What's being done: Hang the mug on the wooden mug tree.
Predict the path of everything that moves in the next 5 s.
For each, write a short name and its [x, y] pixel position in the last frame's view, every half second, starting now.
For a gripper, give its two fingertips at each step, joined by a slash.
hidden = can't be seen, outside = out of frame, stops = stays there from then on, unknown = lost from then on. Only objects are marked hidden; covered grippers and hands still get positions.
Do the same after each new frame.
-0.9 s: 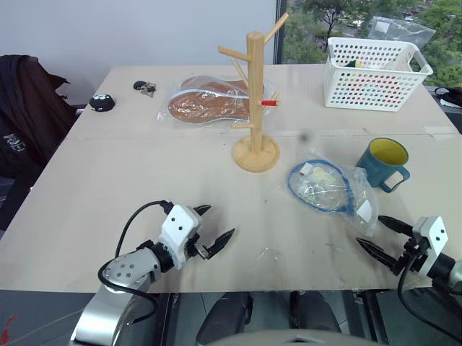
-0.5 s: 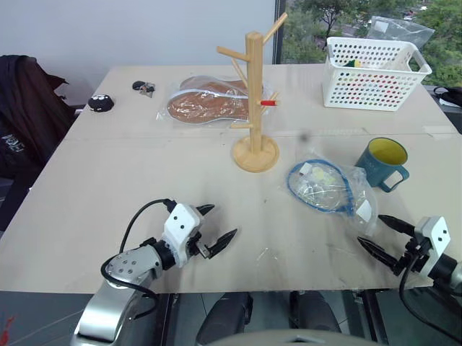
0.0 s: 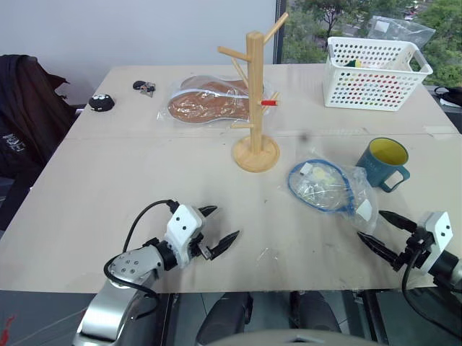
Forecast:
teal mug with yellow interior: [383, 164] [383, 164] [383, 163] [383, 164] [385, 164] [384, 163] [391, 158] [392, 155] [391, 155] [388, 153] [375, 151]
clear plastic bag with blue cable: [332, 190] [329, 183] [325, 182] [321, 182] [339, 211] [408, 221] [442, 193] [450, 181] [450, 180] [446, 180] [444, 179]
wooden mug tree: [256, 101] [255, 101] [254, 100] [255, 100] [257, 100] [256, 99] [257, 99] [254, 99] [253, 99] [249, 99] [246, 99]
left gripper: [217, 208]/[240, 231] [228, 184]/[249, 214] [237, 172]/[257, 206] [246, 184]/[262, 221] [255, 184]/[268, 225] [277, 183]/[284, 231] [292, 172]/[302, 219] [296, 167]/[308, 213] [298, 164]/[310, 209] [296, 160]/[309, 204] [292, 160]/[306, 204]
right gripper: [378, 211]/[357, 232] [374, 188]/[349, 199] [353, 184]/[330, 190] [343, 184]/[334, 187] [363, 210]/[359, 213] outside outside outside [440, 163]/[410, 178] [434, 144]/[403, 157] [413, 141]/[388, 152]

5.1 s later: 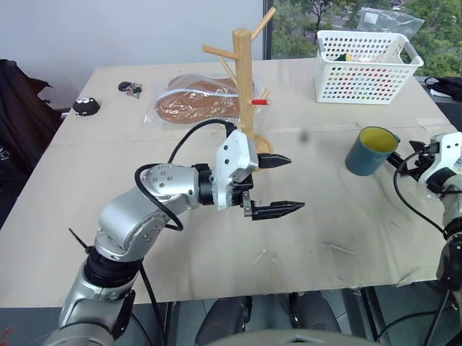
teal mug with yellow interior: [372, 151] [367, 151] [366, 151] [348, 151] [303, 124] [281, 119] [274, 125] [270, 132] [253, 138] [256, 138] [259, 138]
wooden mug tree: [245, 99] [245, 99] [245, 99] [245, 99] [250, 98] [248, 97] [249, 99] [250, 101] [252, 103] [255, 104] [257, 104]
left gripper: [292, 161]/[305, 204] [290, 161]/[304, 203] [287, 164]/[300, 206] [254, 150]/[280, 180] [212, 137]/[245, 163] [209, 133]/[245, 159] [209, 137]/[245, 162] [209, 139]/[244, 164] [209, 146]/[245, 170] [213, 172]/[244, 193] [212, 192]/[240, 211]
right gripper: [409, 141]/[384, 151] [385, 141]/[380, 146] [383, 143]/[380, 146] [367, 132]/[365, 137] [316, 93]/[315, 99] [293, 84]/[292, 90] [282, 80]/[277, 97] [274, 74]/[264, 105] [278, 83]/[265, 118] [314, 143]/[301, 170] [327, 182]/[313, 205]

